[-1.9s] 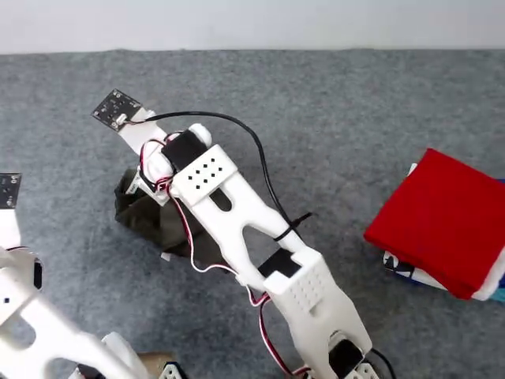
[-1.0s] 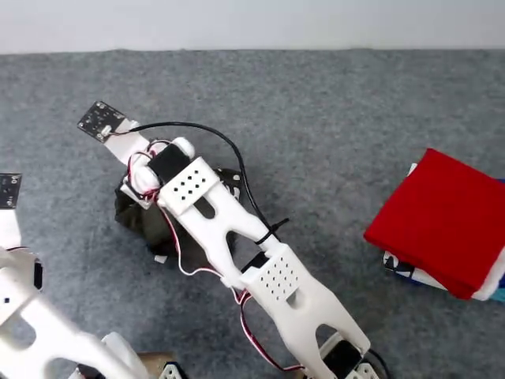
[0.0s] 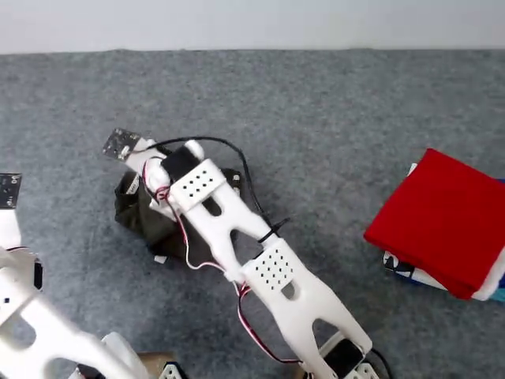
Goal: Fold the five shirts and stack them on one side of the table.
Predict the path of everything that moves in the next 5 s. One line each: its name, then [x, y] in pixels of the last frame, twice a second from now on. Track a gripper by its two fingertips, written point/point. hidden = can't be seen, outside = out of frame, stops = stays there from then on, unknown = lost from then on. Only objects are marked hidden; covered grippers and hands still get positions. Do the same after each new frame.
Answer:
right gripper: [170, 202]/[187, 183] [171, 187]/[185, 171] [172, 173]/[183, 158] [135, 179]/[143, 166] [147, 170]/[154, 159] [164, 176]/[172, 165] [170, 179]/[180, 169] [176, 182]/[187, 174] [184, 197]/[195, 189] [193, 228]/[204, 223] [210, 219]/[221, 214]

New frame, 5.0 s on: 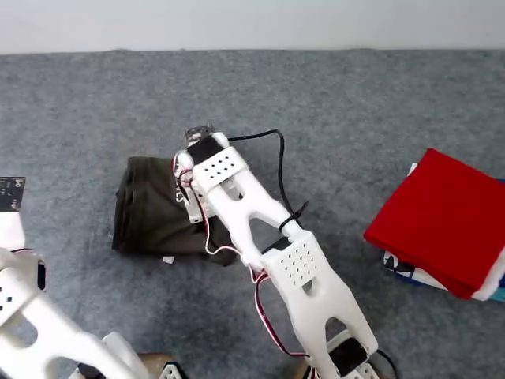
dark green printed shirt: [181, 208] [237, 201] [267, 201] [264, 201] stops
right gripper: [210, 219]/[221, 214] [275, 191]/[282, 180] [298, 177]/[303, 166] [268, 157]/[277, 149] [251, 199]/[263, 195] [233, 240]/[246, 236] [261, 213]/[273, 210] [268, 189]/[292, 195] [244, 181]/[267, 204] [242, 175]/[265, 213] [265, 184]/[276, 205]

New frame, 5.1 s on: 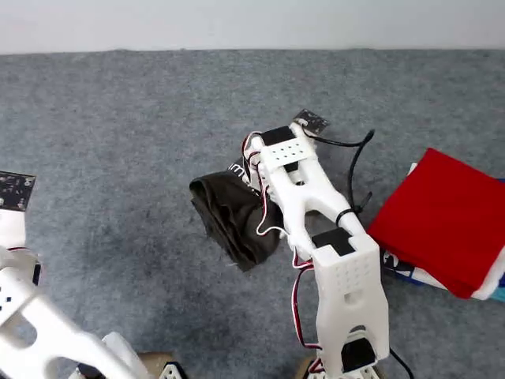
dark green printed shirt: [264, 202] [267, 208] [317, 207] [371, 205] [431, 202] [448, 208] [450, 214] [447, 214] [446, 214] [443, 216] [442, 217]
right gripper: [270, 187]/[279, 202] [279, 194]/[286, 200] [321, 194]/[329, 197] [369, 195]/[378, 196] [433, 196]/[442, 199] [461, 197]/[470, 200] [461, 192]/[474, 199] [419, 207]/[433, 213] [432, 222]/[446, 226] [458, 224]/[471, 227] [463, 220]/[476, 222]

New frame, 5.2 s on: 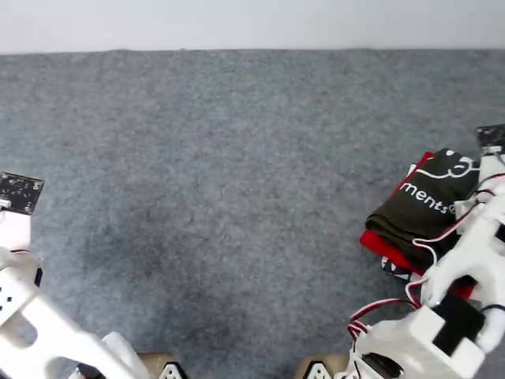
left gripper: [32, 267]/[22, 265] [49, 239]/[39, 240] [71, 213]/[60, 217] [110, 198]/[96, 204] [137, 203]/[122, 212] [145, 217]/[130, 225] [149, 225]/[136, 229] [149, 232]/[138, 235] [152, 252]/[143, 254] [151, 257]/[143, 259] [150, 257]/[141, 259]
right gripper: [465, 220]/[477, 222] [448, 223]/[460, 225] [429, 229]/[441, 231] [403, 245]/[415, 249] [369, 257]/[380, 260] [349, 261]/[360, 262] [332, 271]/[342, 271] [330, 276]/[340, 275] stops

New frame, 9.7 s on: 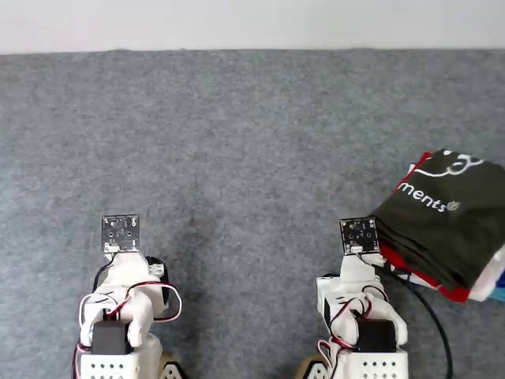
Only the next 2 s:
dark green printed shirt: [443, 216] hidden [503, 310] hidden hidden

